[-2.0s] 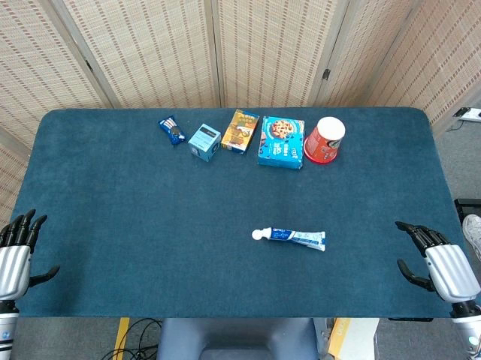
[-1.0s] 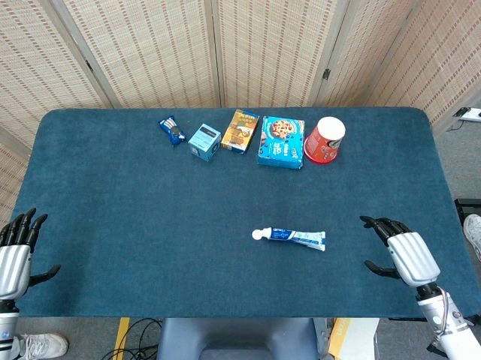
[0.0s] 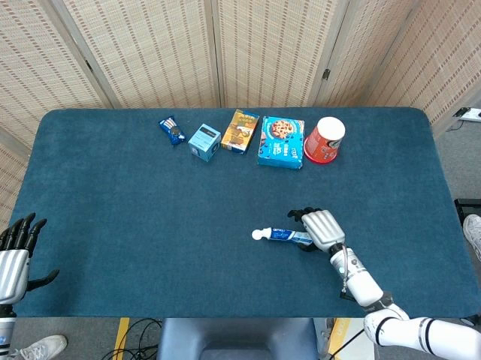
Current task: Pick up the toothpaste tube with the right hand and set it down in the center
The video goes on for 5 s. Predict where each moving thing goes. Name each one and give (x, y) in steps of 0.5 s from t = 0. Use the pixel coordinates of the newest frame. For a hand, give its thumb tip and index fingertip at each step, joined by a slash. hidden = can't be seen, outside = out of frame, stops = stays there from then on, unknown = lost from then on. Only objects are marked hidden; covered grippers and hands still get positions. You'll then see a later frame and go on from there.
blue and white toothpaste tube: (290, 237) (290, 237) (290, 237) (289, 238) (283, 236) (260, 234) (231, 233) (215, 231) (208, 231) (210, 236) (209, 237)
left robot hand: (59, 272)/(46, 220) (56, 272)/(44, 221) (56, 273)/(44, 222) (57, 272)/(44, 221) (62, 261)/(50, 210) (90, 239)/(84, 187) (136, 230)/(136, 176) (167, 229)/(172, 176) (177, 232)/(184, 177) (180, 229)/(185, 173) (180, 229)/(184, 173)
right robot hand: (298, 245)/(289, 215) (292, 246)/(284, 223) (288, 245)/(282, 226) (286, 243)/(282, 228) (281, 242)/(277, 227) (261, 239)/(257, 224) (233, 239)/(229, 223) (218, 237)/(214, 221) (210, 238)/(207, 221) (210, 242)/(206, 225) (208, 244)/(204, 227)

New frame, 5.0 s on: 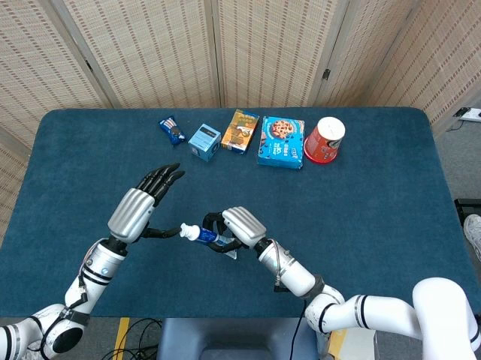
blue and white toothpaste tube: (209, 237) (203, 235) (196, 237) (192, 238) (191, 240) (191, 241) (191, 242) (205, 240) (239, 231) (247, 226) (247, 227)
left robot hand: (180, 229)/(184, 173) (173, 222)/(182, 171) (185, 231)/(196, 177) (197, 239)/(207, 186) (203, 242)/(212, 192) (204, 244)/(213, 195) (204, 244)/(212, 197) (194, 236)/(200, 188) (179, 225)/(181, 180) (165, 220)/(165, 178) (135, 223)/(120, 171)
right robot hand: (208, 244)/(204, 227) (203, 242)/(199, 224) (195, 243)/(190, 225) (192, 247)/(186, 226) (193, 251)/(185, 227) (193, 252)/(185, 228) (193, 253)/(185, 229) (204, 248)/(198, 229) (236, 236)/(229, 220) (257, 224)/(240, 195) (304, 206)/(291, 167)

